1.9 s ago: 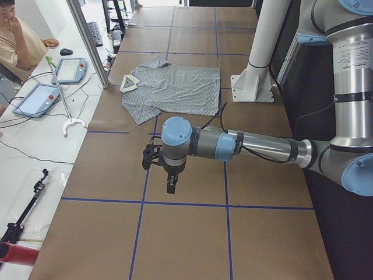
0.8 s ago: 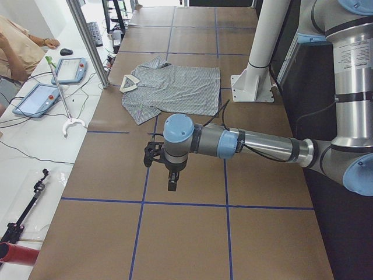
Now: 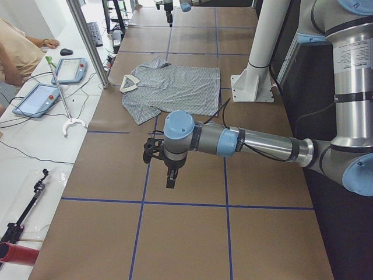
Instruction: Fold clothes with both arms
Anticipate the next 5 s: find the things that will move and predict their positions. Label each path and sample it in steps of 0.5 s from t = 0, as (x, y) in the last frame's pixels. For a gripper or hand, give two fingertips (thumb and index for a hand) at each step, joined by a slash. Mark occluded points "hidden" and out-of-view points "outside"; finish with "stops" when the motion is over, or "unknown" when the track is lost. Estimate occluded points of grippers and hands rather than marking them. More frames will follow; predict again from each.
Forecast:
robot's left gripper: (170, 184)/(175, 164) (170, 182)/(175, 162) (170, 182)/(174, 162) (170, 183)/(175, 162) (170, 183)/(175, 163) (170, 182)/(175, 162) (170, 181)/(175, 161) (165, 169)/(173, 150) (150, 143)/(156, 126) (138, 121)/(140, 108) (128, 123)/(129, 113)
robot's right gripper: (168, 33)/(166, 29) (157, 47)/(159, 43) (158, 56)/(161, 52) (160, 59)/(161, 57) (159, 57)/(159, 57) (156, 59)/(156, 59) (152, 73)/(152, 73) (150, 77)/(152, 75) (151, 71)/(155, 66) (159, 51)/(163, 48) (163, 46)/(167, 44)

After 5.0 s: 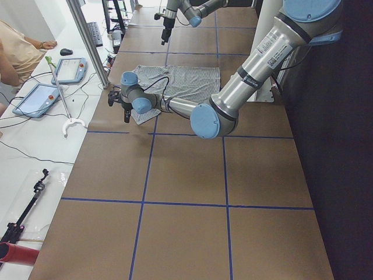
robot's left gripper: (128, 122)/(130, 113) (131, 125)/(132, 117) (134, 126)/(135, 119) (136, 126)/(136, 120) (137, 127)/(138, 121) (138, 127)/(139, 122) (140, 123)/(140, 122) (142, 108)/(142, 108) (144, 97)/(144, 97) (141, 94)/(141, 94) (142, 94)/(142, 90)

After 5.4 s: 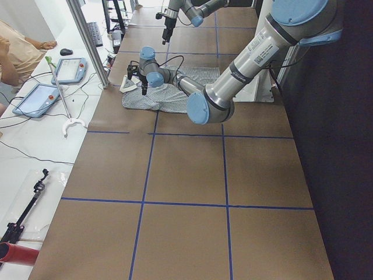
robot's left gripper: (146, 94)/(146, 85) (164, 86)/(165, 76) (173, 82)/(173, 71) (173, 81)/(173, 70) (173, 81)/(173, 70) (173, 81)/(173, 71) (173, 81)/(173, 71) (173, 82)/(173, 71) (173, 81)/(173, 70) (191, 90)/(189, 80) (207, 110)/(204, 101)
robot's right gripper: (164, 46)/(169, 44) (183, 50)/(189, 48) (208, 61)/(215, 58) (216, 68)/(223, 65) (212, 70)/(218, 67) (212, 70)/(218, 68) (213, 70)/(219, 68) (215, 70)/(218, 68) (217, 69)/(217, 69) (218, 65)/(218, 65) (217, 64)/(218, 64)

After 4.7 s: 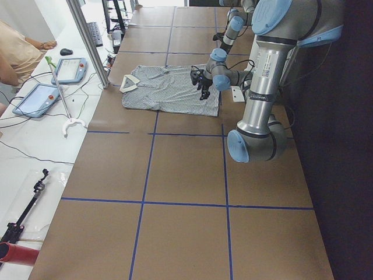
striped polo shirt: (173, 89) (173, 89) (173, 89) (173, 89) (173, 89) (173, 89) (175, 88) (176, 87) (169, 87) (163, 88) (158, 89)
hand on the right: (52, 48)/(56, 46) (52, 48)/(56, 46) (52, 48)/(56, 46) (52, 45)/(58, 44) (53, 42)/(60, 40) stops
robot's left gripper: (200, 99)/(197, 89) (209, 113)/(207, 104) (214, 115)/(212, 108) (215, 118)/(213, 111) (215, 118)/(213, 112) (214, 116)/(213, 114) (218, 108)/(218, 107) (227, 94)/(227, 94) (199, 88)/(199, 88) (162, 95)/(162, 95) (146, 108)/(146, 108)
robot's right gripper: (218, 65)/(218, 65) (217, 64)/(218, 64) (217, 64)/(218, 64) (217, 64)/(218, 64) (217, 64)/(217, 64) (217, 64)/(217, 64) (217, 62)/(218, 62) (218, 54)/(219, 54) (195, 53)/(195, 53) (166, 57)/(166, 57) (149, 63)/(149, 63)

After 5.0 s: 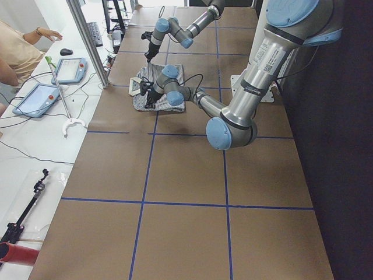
robot's left gripper: (147, 108)/(147, 107) (144, 110)/(144, 109) (144, 107)/(144, 106) (144, 106)/(143, 99) stops
robot's right gripper: (149, 63)/(150, 63) (145, 63)/(145, 63) (145, 64)/(145, 64) (143, 60)/(150, 58) (158, 56)/(167, 56) (173, 61)/(180, 61) (173, 66)/(179, 64) stops

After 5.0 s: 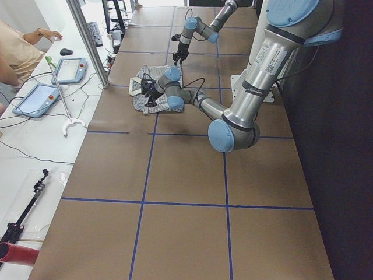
striped polo shirt: (157, 89) (157, 89) (157, 89) (157, 89) (172, 84) (188, 78) (201, 73) (203, 74) stops
robot's left gripper: (146, 106)/(146, 98) (146, 106)/(146, 98) (147, 106)/(146, 98) (146, 106)/(146, 98) (146, 105)/(146, 97) (150, 94)/(149, 86) (172, 76)/(170, 66) (189, 79)/(186, 65) (194, 84)/(190, 72) (199, 90)/(196, 81) (201, 98)/(198, 91)
robot's right gripper: (176, 66)/(180, 65) (176, 66)/(181, 65) (176, 66)/(182, 65) (179, 66)/(179, 66) (183, 62)/(183, 62) (211, 53)/(211, 52) (236, 55)/(237, 54) (219, 52)/(225, 49) (202, 46)/(210, 44) (191, 41)/(198, 40) (185, 40)/(193, 39)

